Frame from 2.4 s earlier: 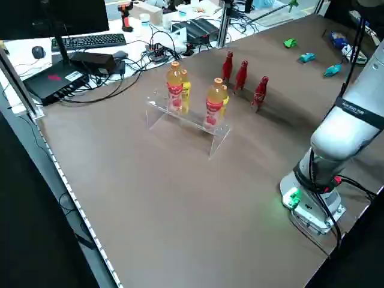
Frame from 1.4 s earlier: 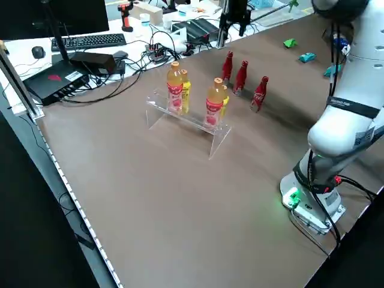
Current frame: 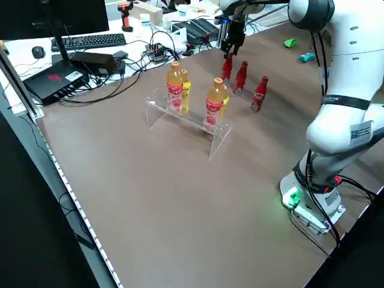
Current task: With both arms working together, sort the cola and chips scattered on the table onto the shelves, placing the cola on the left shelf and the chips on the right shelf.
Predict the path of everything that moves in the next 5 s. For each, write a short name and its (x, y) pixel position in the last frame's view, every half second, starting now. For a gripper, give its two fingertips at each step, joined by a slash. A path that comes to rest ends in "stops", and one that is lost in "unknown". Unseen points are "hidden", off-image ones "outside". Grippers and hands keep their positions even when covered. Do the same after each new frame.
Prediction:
red cola bottle: (227, 68) (227, 68) (227, 68) (225, 61) (223, 54) (221, 47) (211, 49) (204, 58) (200, 77) (200, 89) (203, 97)
green chip bag: (290, 43) (290, 43) (290, 43) (292, 38) (293, 33) (294, 29) hidden hidden hidden hidden hidden
robot's left gripper: (234, 54)/(226, 58) (233, 56)/(227, 58) (232, 56)/(227, 58) (232, 57)/(228, 58) (224, 41)/(220, 43) (228, 26)/(222, 27) (217, 21)/(209, 22) (206, 39)/(198, 39) (206, 58)/(198, 59) (206, 69)/(198, 71) (210, 78)/(202, 79)
robot's right gripper: (306, 19)/(293, 17) (301, 33)/(290, 31) (299, 38)/(289, 36) (298, 41)/(289, 39) (294, 42)/(291, 41) (299, 23)/(298, 23) outside outside outside outside outside

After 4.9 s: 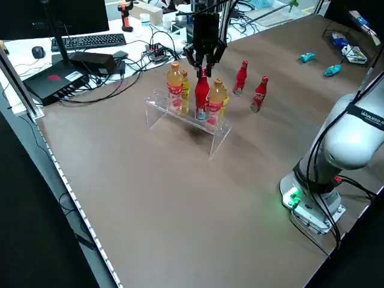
red cola bottle: (202, 96) (205, 101) stops
robot's left gripper: (209, 76)/(201, 77) (212, 78)/(202, 80) (215, 61)/(191, 63) (237, 37)/(218, 40) (257, 48)/(242, 51) (252, 53)/(237, 57) (248, 57)/(236, 60) (246, 59)/(237, 62) (247, 65)/(240, 67) stops
robot's right gripper: outside outside outside (332, 21)/(320, 23) (314, 42)/(304, 43) (313, 48)/(303, 49) (313, 54)/(304, 55) (311, 55)/(305, 56) (307, 49)/(306, 49) (327, 12)/(326, 12) outside

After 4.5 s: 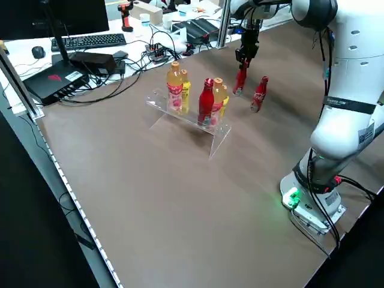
red cola bottle: (241, 79) (241, 79) (235, 65) (226, 54) (216, 55) (206, 66) (196, 77) (190, 86) (190, 94) stops
robot's left gripper: (246, 66)/(241, 68) (246, 67)/(242, 68) (242, 57)/(239, 58) (234, 35)/(229, 36) (218, 37)/(211, 37) (208, 46)/(200, 46) (198, 61)/(190, 62) (194, 72)/(186, 73) (196, 77)/(188, 78) (197, 78)/(187, 79) (201, 64)/(177, 64)
robot's right gripper: (329, 9)/(328, 9) outside outside outside outside outside (358, 1)/(352, 4) (346, 24)/(336, 27) (341, 48)/(331, 51) (339, 60)/(329, 63) (338, 69)/(329, 72)

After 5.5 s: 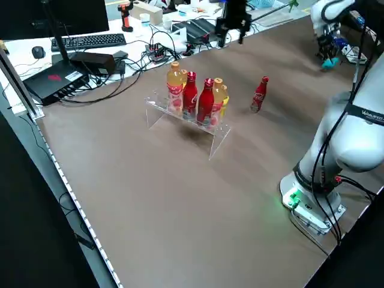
teal chip bag: (329, 63) (337, 26) hidden hidden hidden hidden hidden hidden hidden hidden hidden
robot's left gripper: (240, 43)/(223, 47) (270, 66)/(255, 71) (276, 75)/(263, 79) (276, 82)/(264, 85) (274, 84)/(266, 87) (271, 85)/(264, 87) (270, 85)/(263, 86) (270, 85)/(265, 86) stops
robot's right gripper: (332, 62)/(330, 63) (340, 24)/(337, 25) outside outside outside outside outside outside outside outside outside

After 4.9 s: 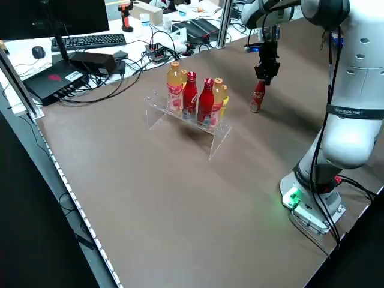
red cola bottle: (259, 95) (259, 95) (259, 95) (259, 95) (259, 95) (259, 95) (259, 95) (255, 87) (248, 72) (240, 58) (227, 47)
robot's left gripper: (268, 85)/(266, 85) (268, 86)/(267, 87) (269, 89)/(267, 89) (270, 88)/(265, 90) (269, 89)/(263, 91) (268, 86)/(261, 88) (267, 86)/(261, 87) (266, 85)/(261, 87) (260, 68)/(255, 69) (249, 45)/(243, 45) (237, 35)/(229, 34)

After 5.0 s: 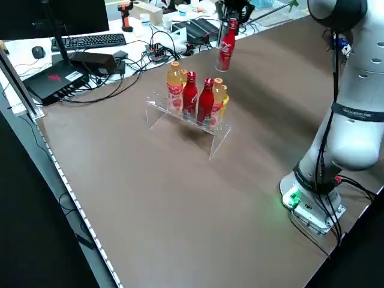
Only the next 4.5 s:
red cola bottle: (227, 47) (214, 45) (200, 45) (185, 45) (174, 49) (170, 58) (166, 67) (167, 73) (168, 80) (168, 85)
robot's left gripper: (237, 35)/(229, 34) (220, 31)/(211, 30) (207, 29)/(198, 27) (191, 30)/(181, 28) (176, 33)/(167, 30) (171, 44)/(163, 41) (169, 54)/(161, 52) (172, 62)/(163, 60) (171, 70)/(162, 69) (173, 70)/(160, 67)

